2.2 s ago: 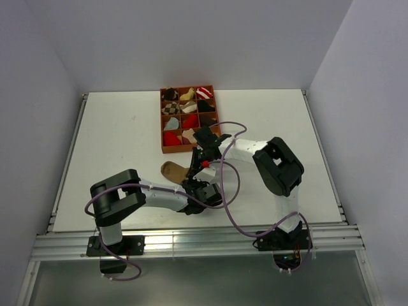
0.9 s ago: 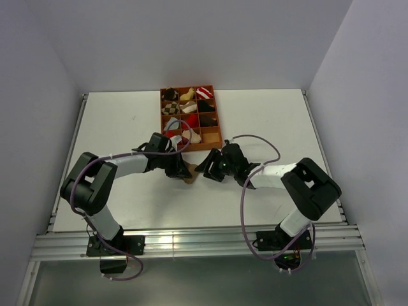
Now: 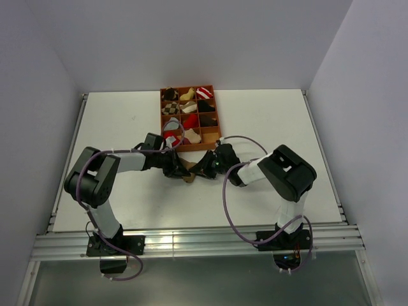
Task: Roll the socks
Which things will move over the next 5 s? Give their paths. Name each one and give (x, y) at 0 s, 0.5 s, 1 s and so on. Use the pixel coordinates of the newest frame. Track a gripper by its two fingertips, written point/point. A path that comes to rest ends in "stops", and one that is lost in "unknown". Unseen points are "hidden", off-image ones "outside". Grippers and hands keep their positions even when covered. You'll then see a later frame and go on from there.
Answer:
robot's left gripper: (189, 176)/(189, 176) (176, 181)/(185, 178) (182, 176)/(195, 178) (186, 180)/(196, 183) (182, 177)/(192, 180) (186, 177)/(186, 177) (188, 173)/(189, 173) (190, 173)/(191, 173) (192, 174)/(192, 174) (180, 176)/(189, 173) (183, 174)/(194, 176)
robot's right gripper: (190, 171)/(192, 172) (188, 175)/(190, 175) (189, 175)/(192, 176) (189, 176)/(191, 177) (188, 176)/(190, 177) (186, 174)/(189, 175) (192, 164)/(202, 169) (194, 167)/(203, 172) (194, 170)/(196, 170) stops

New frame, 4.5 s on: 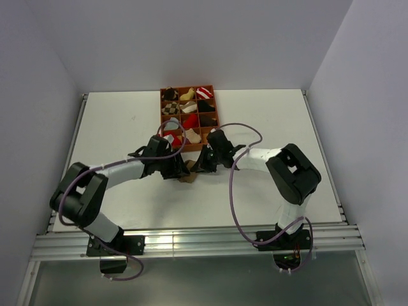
brown sock: (188, 171) hidden hidden (189, 169) (189, 169) (188, 170) (184, 170) (182, 171) (183, 173) (192, 163) (205, 133)
robot's left gripper: (180, 176)/(189, 173) (183, 174)/(194, 176) (186, 176)/(194, 178) (191, 177)/(191, 177) (190, 173)/(190, 173) (185, 174)/(186, 173) (181, 174)/(182, 174) (180, 176)/(180, 175) (177, 178)/(180, 174) (155, 167)/(165, 160) (121, 153)/(140, 143)
robot's right gripper: (193, 170)/(193, 170) (194, 172)/(194, 172) (194, 173)/(194, 173) (193, 171)/(193, 172) (194, 168)/(202, 172) (192, 164)/(202, 168) (184, 167)/(194, 170) (176, 167)/(185, 169) (176, 169)/(182, 169) (187, 166)/(192, 165) (203, 129)/(208, 126)

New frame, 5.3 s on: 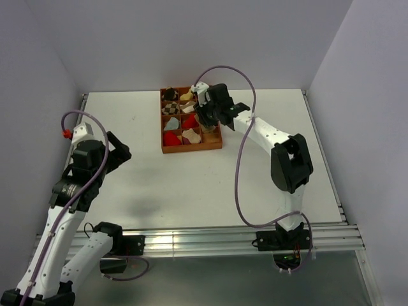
brown sock: (205, 124) (210, 133) stops
robot's left gripper: (106, 159)/(126, 147) (96, 165)/(117, 151) (97, 165)/(118, 151) (98, 165)/(119, 152) (99, 166)/(120, 152) (99, 166)/(120, 152) (99, 162)/(120, 149) stops
robot's right gripper: (201, 121)/(205, 118) (208, 134)/(212, 131) (209, 135)/(213, 132) (208, 138)/(212, 135) (207, 141)/(213, 135) (208, 141)/(216, 132) (216, 111)/(219, 109) (208, 120)/(208, 120) (207, 128)/(207, 128) (208, 129)/(208, 129) (213, 131)/(213, 131)

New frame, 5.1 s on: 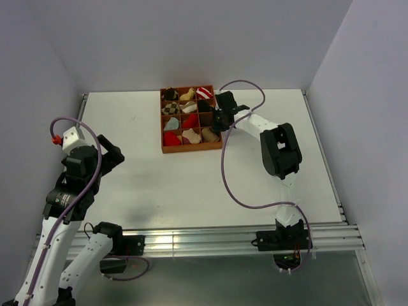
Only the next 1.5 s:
robot's left gripper: (96, 162)/(118, 148) (94, 153)/(116, 140) (66, 131)/(91, 115) (48, 130)/(75, 112)
robot's right gripper: (213, 131)/(213, 131) (226, 119)/(232, 119) (290, 88)/(311, 96) (317, 102)/(342, 110)

